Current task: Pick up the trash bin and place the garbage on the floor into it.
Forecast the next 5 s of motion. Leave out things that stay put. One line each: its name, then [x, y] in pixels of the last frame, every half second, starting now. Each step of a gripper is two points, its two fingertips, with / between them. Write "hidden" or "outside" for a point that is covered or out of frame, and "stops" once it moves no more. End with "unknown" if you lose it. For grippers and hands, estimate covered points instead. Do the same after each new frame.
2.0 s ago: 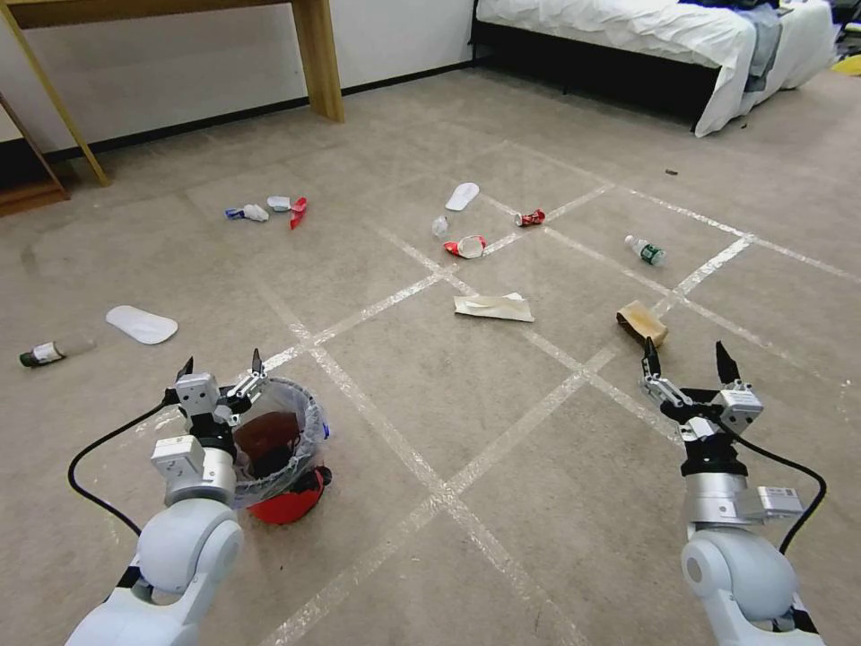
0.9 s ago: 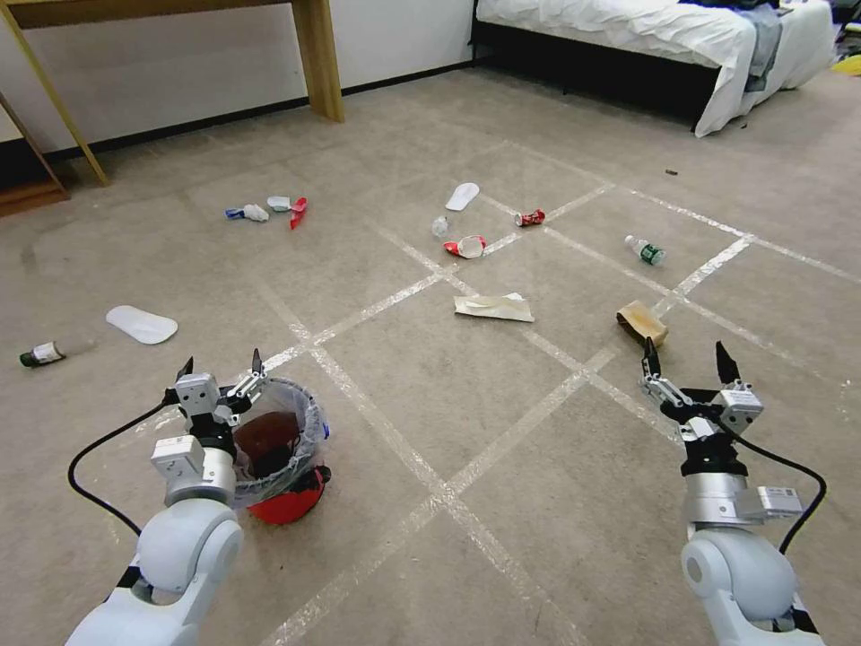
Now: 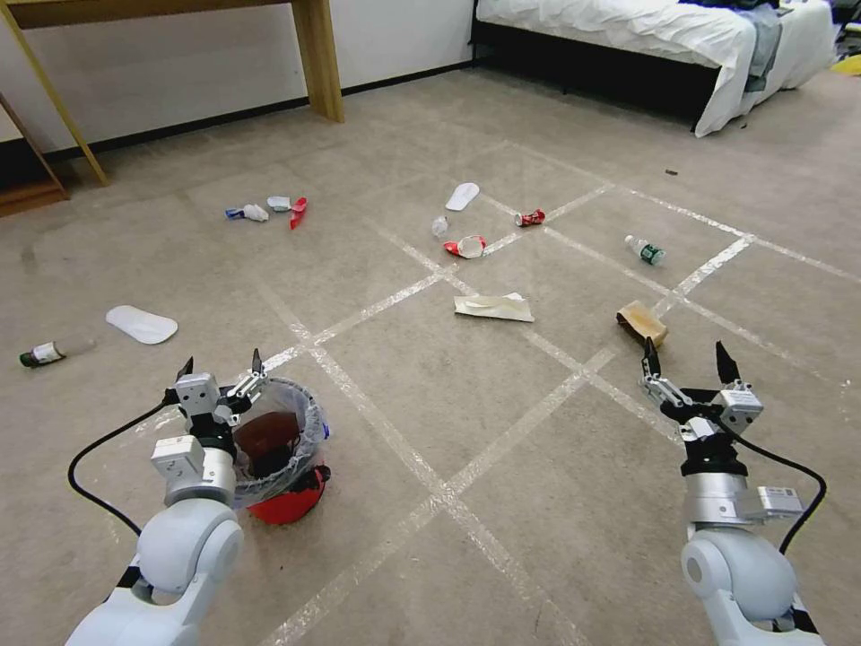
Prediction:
red trash bin with plastic liner: [261, 451] [261, 451] [261, 451] [261, 451] [261, 451] [261, 451] [260, 453] [260, 454] [258, 461] [253, 475] [249, 480]
robot's left gripper: [194, 364]/[259, 354] [194, 364]/[259, 354] [136, 386]/[211, 368] [99, 409]/[177, 392] [95, 413]/[174, 395] [98, 417]/[176, 398] [98, 415]/[177, 396] stops
robot's right gripper: [722, 347]/[652, 341] [722, 347]/[652, 341] [718, 305]/[641, 299] [742, 258]/[655, 255] [732, 260]/[645, 263] [700, 297]/[617, 302] [694, 303]/[614, 308] [691, 304]/[612, 309] [687, 307]/[609, 312] stops

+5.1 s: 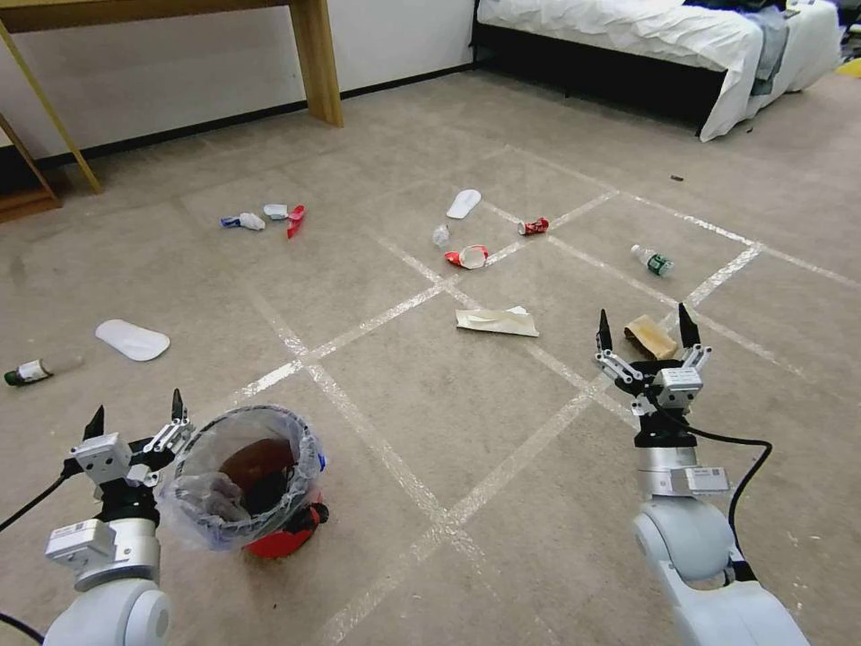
red trash bin with plastic liner: [249, 480] [282, 478] [277, 479] stops
robot's left gripper: [105, 413]/[181, 394] [107, 416]/[182, 396] [123, 408]/[195, 391] [176, 424]/[238, 405] [146, 454]/[217, 441] [131, 458]/[203, 442] [163, 467]/[227, 452] [180, 464]/[240, 449] [180, 477]/[240, 460] [192, 491]/[247, 474] [212, 491]/[235, 484]

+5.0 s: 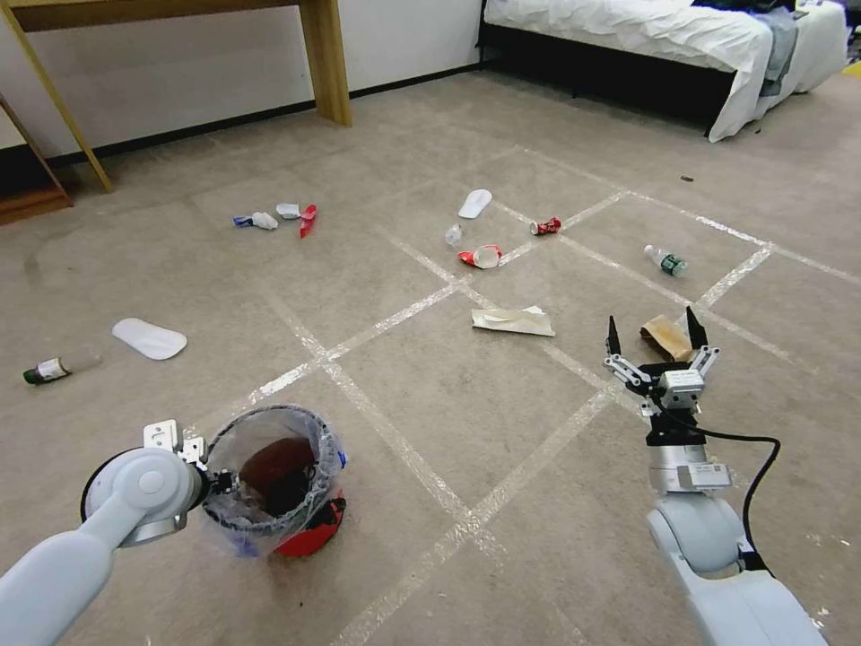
red trash bin with plastic liner: [274, 482] [280, 486] [270, 472] [259, 455] [245, 450] [234, 474] [239, 486] [248, 480] [256, 478] [257, 475] [260, 469]
robot's left gripper: [212, 491]/[235, 484] [223, 498]/[225, 498] [218, 489]/[218, 489] [197, 454]/[197, 454] [188, 453]/[189, 453] [175, 490]/[175, 490] [188, 499]/[188, 499] [197, 499]/[197, 499] [204, 494]/[205, 493] [206, 489]/[206, 488] [203, 484]/[203, 483]
robot's right gripper: [691, 312]/[614, 320] [692, 313]/[614, 321] [692, 317]/[616, 321] [709, 316]/[631, 315] [722, 330]/[644, 321] [720, 341]/[642, 329] [710, 358]/[632, 348] [703, 361]/[626, 351] [701, 358]/[626, 348] [693, 356]/[620, 347] [689, 355]/[617, 346]

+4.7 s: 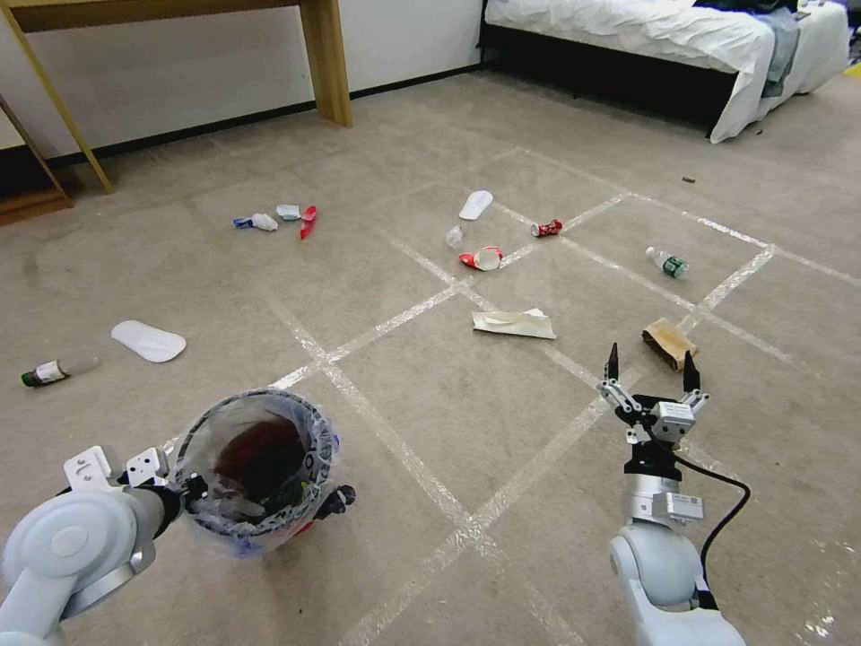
red trash bin with plastic liner: [257, 474] [262, 466] [266, 459] [270, 455] [272, 454] stops
robot's left gripper: [206, 487]/[206, 487] [202, 479]/[202, 479] [211, 475]/[211, 475] [215, 472]/[215, 472] [217, 470]/[218, 470] [221, 472]/[221, 472] stops
robot's right gripper: [690, 356]/[617, 347] [688, 354]/[616, 345] [685, 355]/[614, 346] [681, 355]/[611, 347] [682, 355]/[612, 347] [683, 355]/[612, 346] [681, 356]/[610, 347] [676, 356]/[606, 349] stops

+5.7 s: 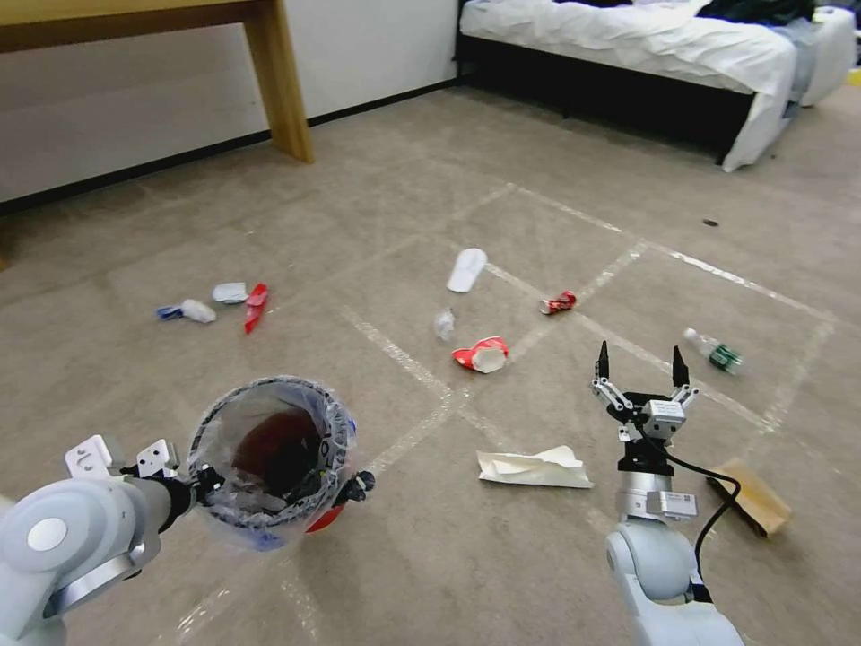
red trash bin with plastic liner: [274, 463] [273, 463] [272, 463] [270, 463] [272, 464] [273, 466] [275, 467] [276, 469] [276, 470] [251, 466] [235, 467]
robot's left gripper: [223, 481]/[223, 481] [223, 483]/[224, 483] [216, 483]/[217, 482] [217, 481]/[217, 481] [218, 481]/[219, 481] [220, 486]/[221, 486] [222, 487]/[222, 487] [221, 489]/[221, 489] [221, 489]/[221, 489] [200, 489]/[201, 489] [180, 493]/[180, 492]

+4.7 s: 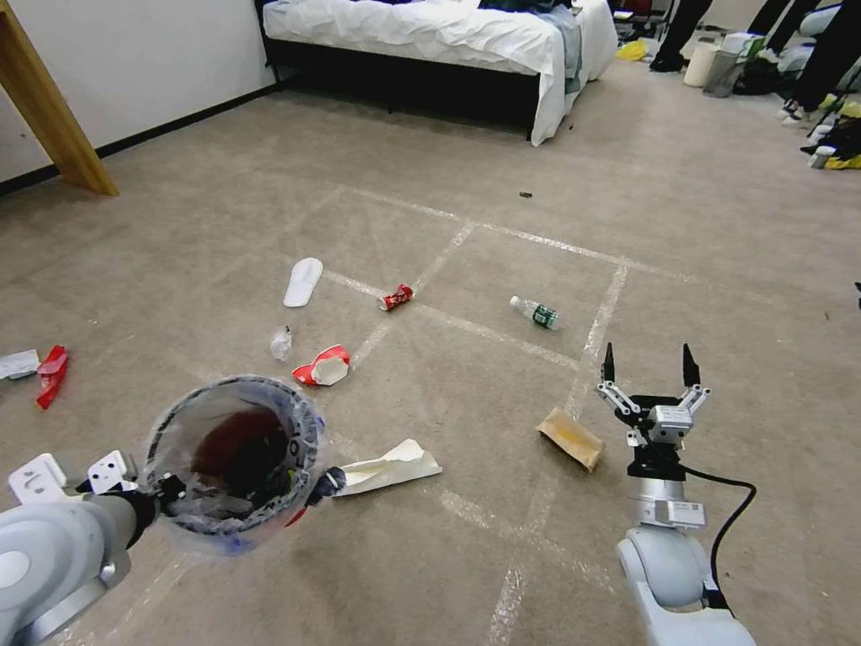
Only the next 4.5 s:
red trash bin with plastic liner: [238, 464] [233, 468] [229, 472] [226, 473] [227, 472] [228, 471] [224, 471] [217, 473] [214, 476] [211, 478]
robot's left gripper: [183, 488]/[183, 488] [180, 493]/[181, 493] [176, 496]/[177, 495] [172, 500]/[172, 500] [174, 498]/[174, 498] [173, 496]/[174, 496] [170, 497]/[170, 497] [163, 496]/[163, 496] [161, 497]/[161, 497] [160, 505]/[160, 504]
robot's right gripper: [688, 349]/[612, 347] [689, 346]/[614, 344] [676, 350]/[604, 349] [674, 349]/[602, 349] [672, 351]/[601, 351] [668, 352]/[597, 353] [683, 345]/[609, 345] [720, 285]/[646, 303] [659, 322]/[612, 352] [673, 364]/[629, 395]

